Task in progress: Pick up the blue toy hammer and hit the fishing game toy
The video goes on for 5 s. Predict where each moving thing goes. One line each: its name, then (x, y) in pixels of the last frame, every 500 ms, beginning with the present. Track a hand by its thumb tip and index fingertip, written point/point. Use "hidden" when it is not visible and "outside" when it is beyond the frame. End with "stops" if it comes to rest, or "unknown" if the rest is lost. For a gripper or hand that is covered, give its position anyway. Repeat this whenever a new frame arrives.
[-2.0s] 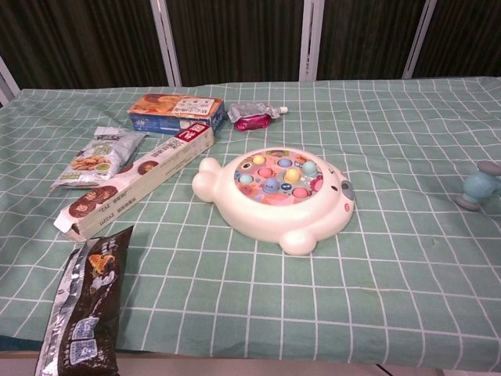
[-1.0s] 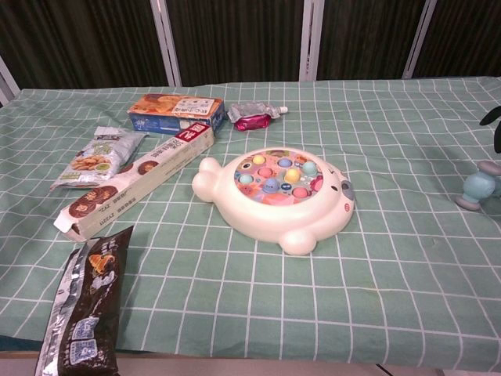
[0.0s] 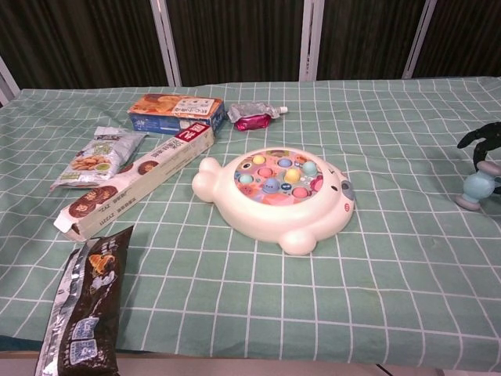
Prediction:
blue toy hammer: (498, 188) (497, 188) (496, 187) (495, 186) (492, 185) (489, 188) (486, 187) (482, 154) (449, 124) (369, 112) (301, 128)
five-fingered robot hand: (493, 190)/(458, 146) (491, 190)/(457, 150) (489, 191)/(455, 153) (486, 191)/(462, 160) (482, 190)/(468, 163) (480, 194)/(467, 167) (475, 193)/(464, 166) (471, 161)/(461, 136) (441, 130)/(433, 101) (358, 121)/(346, 94) (288, 136)/(269, 111)

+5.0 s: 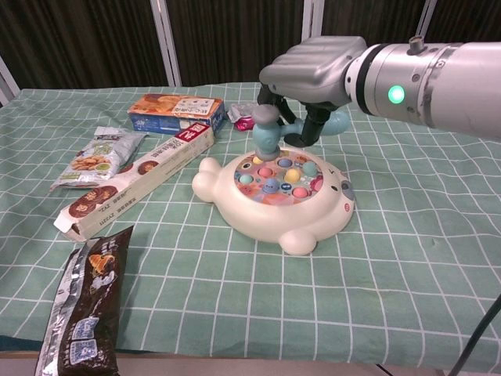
blue toy hammer: (297, 130) (304, 144) (301, 157) (304, 157) (311, 142) (322, 146) (327, 145) (340, 128) (341, 139) (344, 132) (416, 121)
five-fingered robot hand: (285, 139)/(265, 114) (291, 154)/(272, 128) (289, 164)/(270, 139) (292, 164)/(274, 140) (298, 149)/(281, 125) (309, 153)/(292, 129) (314, 154)/(297, 129) (325, 136)/(310, 111) (328, 147)/(312, 123) (331, 140)/(315, 114) (404, 128)/(390, 99)

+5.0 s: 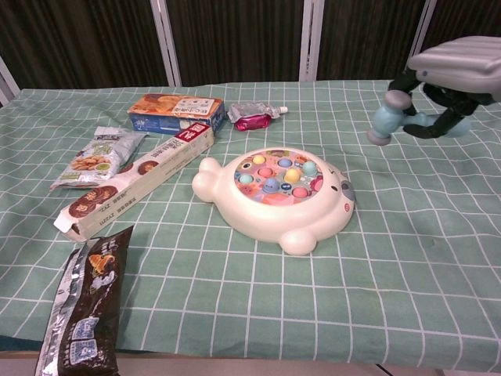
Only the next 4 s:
blue toy hammer: (416, 121) (438, 166) (436, 181) stops
five-fingered robot hand: (404, 128)/(390, 99) (428, 172)/(416, 145) (425, 187)/(413, 160) (427, 189)/(414, 163) (431, 190)/(416, 164) (439, 196)/(420, 166) (446, 194)/(423, 161) (499, 114)/(475, 79) outside

